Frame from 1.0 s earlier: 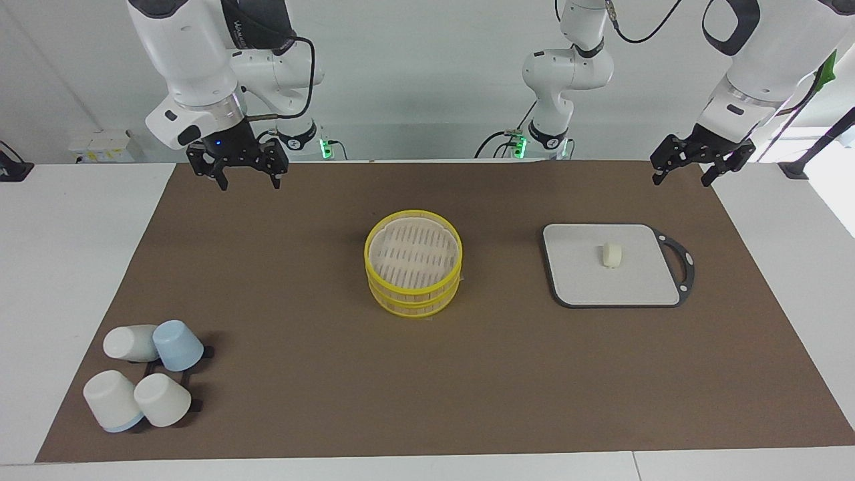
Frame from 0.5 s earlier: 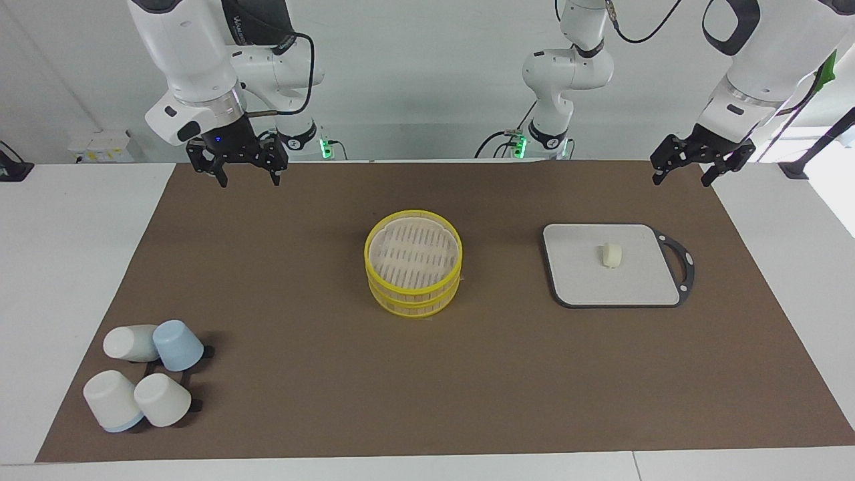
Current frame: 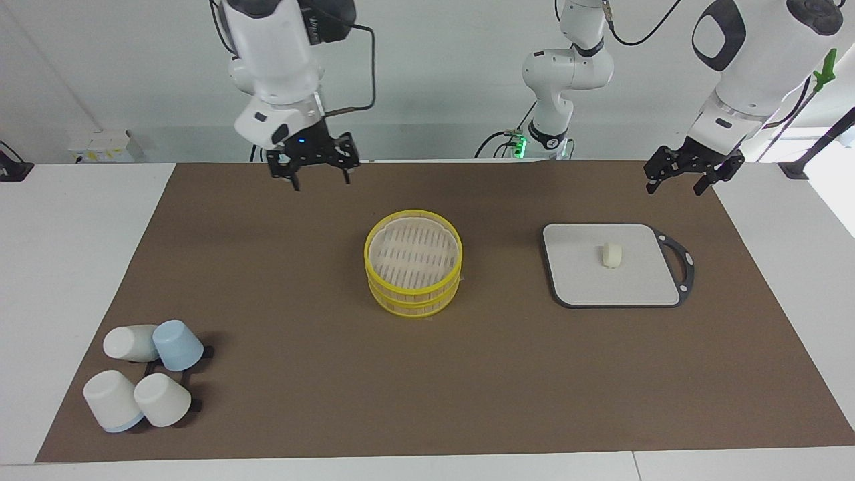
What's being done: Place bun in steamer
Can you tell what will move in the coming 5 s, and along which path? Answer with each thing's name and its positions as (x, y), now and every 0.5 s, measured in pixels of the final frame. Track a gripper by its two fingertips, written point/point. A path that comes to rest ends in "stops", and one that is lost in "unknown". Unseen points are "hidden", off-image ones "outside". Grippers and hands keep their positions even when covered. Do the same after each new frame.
yellow-rimmed steamer lid: (414, 254) (414, 254) (414, 254) (408, 251) (289, 240) (231, 240) (223, 239) (228, 244) (371, 237) (409, 258) (413, 255)
small white bun: (612, 255) (612, 255) (612, 255) (614, 254) (608, 245) (487, 251) (430, 265) (430, 265) (430, 265) hidden hidden
robot's left gripper: (649, 194)/(693, 195) (605, 234)/(642, 239) (595, 253)/(626, 259) (606, 253)/(619, 255) (608, 243)/(623, 243) (457, 253)/(474, 251) (420, 268)/(435, 266) (423, 261)/(457, 255) (549, 205)/(583, 196) (633, 183)/(672, 178) (641, 178)/(682, 174)
robot's right gripper: (326, 191)/(372, 186) (445, 242)/(485, 240) (441, 251)/(470, 249) (453, 248)/(456, 248) (349, 229)/(353, 229) (273, 223)/(277, 221) (280, 221)/(285, 220) (286, 226)/(290, 224) (425, 224)/(429, 223) (453, 252)/(457, 252) (460, 252)/(464, 251)

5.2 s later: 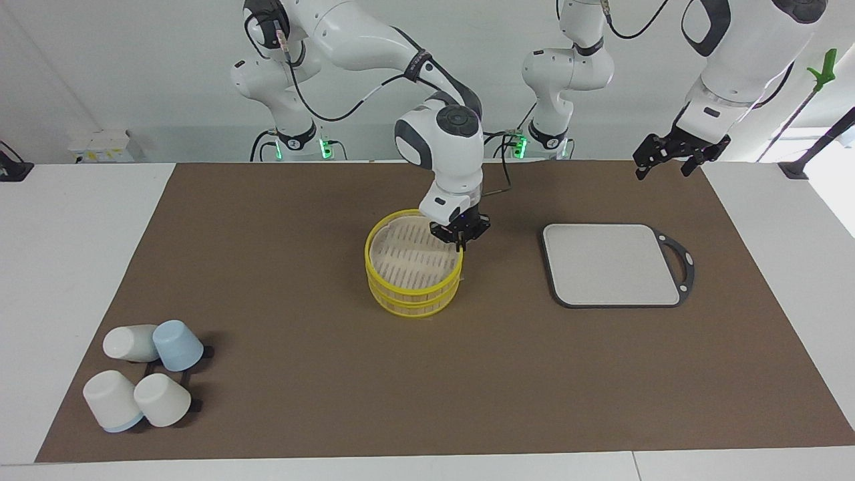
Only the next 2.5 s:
robot's right gripper: (459, 253)/(462, 252) (445, 256)/(467, 254) (362, 243)/(406, 243) (244, 178)/(292, 178) (235, 183)/(284, 181) (225, 180)/(274, 179)

